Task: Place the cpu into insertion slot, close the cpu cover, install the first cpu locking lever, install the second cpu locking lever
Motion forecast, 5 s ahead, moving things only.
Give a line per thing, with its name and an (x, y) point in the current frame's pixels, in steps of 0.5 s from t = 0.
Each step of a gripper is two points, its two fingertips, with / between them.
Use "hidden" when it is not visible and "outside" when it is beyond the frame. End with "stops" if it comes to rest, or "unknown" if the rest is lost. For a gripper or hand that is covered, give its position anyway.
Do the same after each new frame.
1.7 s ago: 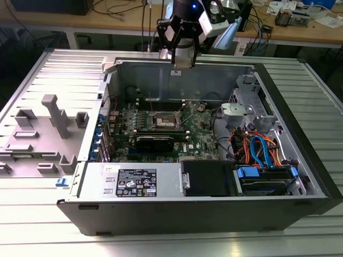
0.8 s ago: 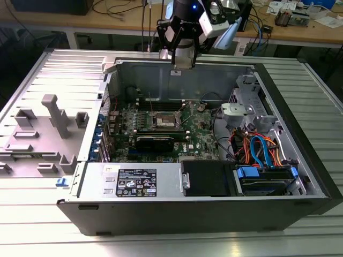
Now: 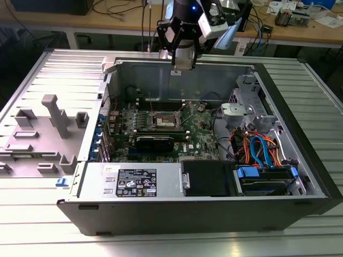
square silver CPU chip: (183, 64) (183, 65) (183, 66) (183, 67) (183, 68) (184, 68) (184, 69) (184, 69) (184, 70) stops
gripper: (192, 65)/(174, 64) (192, 66)/(174, 65) (192, 68)/(174, 66) (193, 69)/(175, 66) (193, 70)/(175, 67) (193, 70)/(176, 67) (193, 71)/(176, 67) (193, 72)/(176, 67) (193, 72)/(176, 68) stops

